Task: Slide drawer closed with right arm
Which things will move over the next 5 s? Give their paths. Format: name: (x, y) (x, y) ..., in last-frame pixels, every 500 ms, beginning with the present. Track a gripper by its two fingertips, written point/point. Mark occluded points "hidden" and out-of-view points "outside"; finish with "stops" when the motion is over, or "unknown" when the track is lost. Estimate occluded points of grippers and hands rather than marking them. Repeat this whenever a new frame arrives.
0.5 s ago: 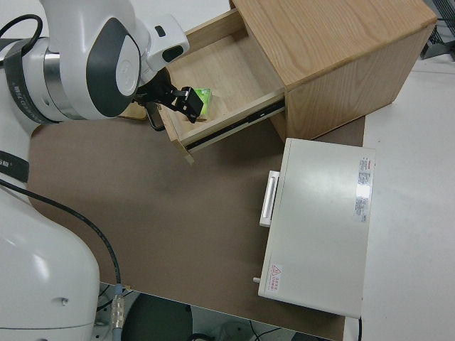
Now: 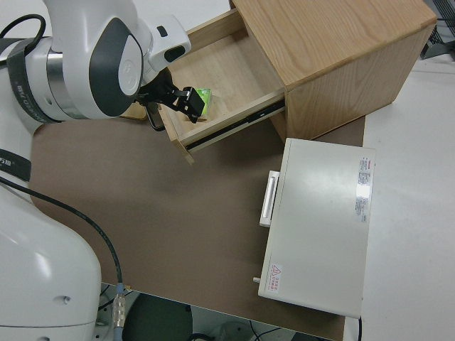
wooden drawer with black handle: (211, 81) (211, 81) (211, 81) (211, 81) (211, 81) (211, 81) (211, 81) (211, 81) (211, 81) (211, 81) (220, 77)
small green carton: (198, 104) (198, 104) (198, 104) (198, 104) (198, 104) (198, 104) (198, 104) (198, 104) (198, 104) (198, 104) (207, 100)
black robot gripper: (194, 122)/(198, 116) (182, 123)/(186, 117) (169, 124)/(174, 118) (151, 126)/(156, 122) (121, 131)/(128, 129) (110, 137)/(118, 134) (105, 143)/(114, 139) (108, 146)/(116, 142) (124, 143)/(130, 139) (135, 137)/(141, 133) (151, 131)/(156, 126)

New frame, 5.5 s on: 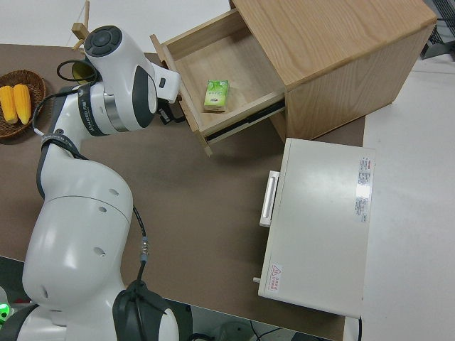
wooden drawer with black handle: (229, 73) (243, 66) (257, 59) (271, 53) (283, 46) (297, 40) (306, 36) stops
small green carton: (216, 96) (230, 89) (244, 82) (258, 76) (271, 70) hidden hidden hidden hidden hidden hidden
black robot gripper: (166, 124)/(171, 120) (181, 118)/(187, 114) (196, 111)/(202, 107) (211, 105)/(217, 101) (226, 101)/(231, 97) (241, 97)/(246, 93) (252, 94)/(257, 90) (249, 93)/(254, 88) (246, 91)/(251, 87) (233, 98)/(239, 93) (219, 107)/(224, 101)

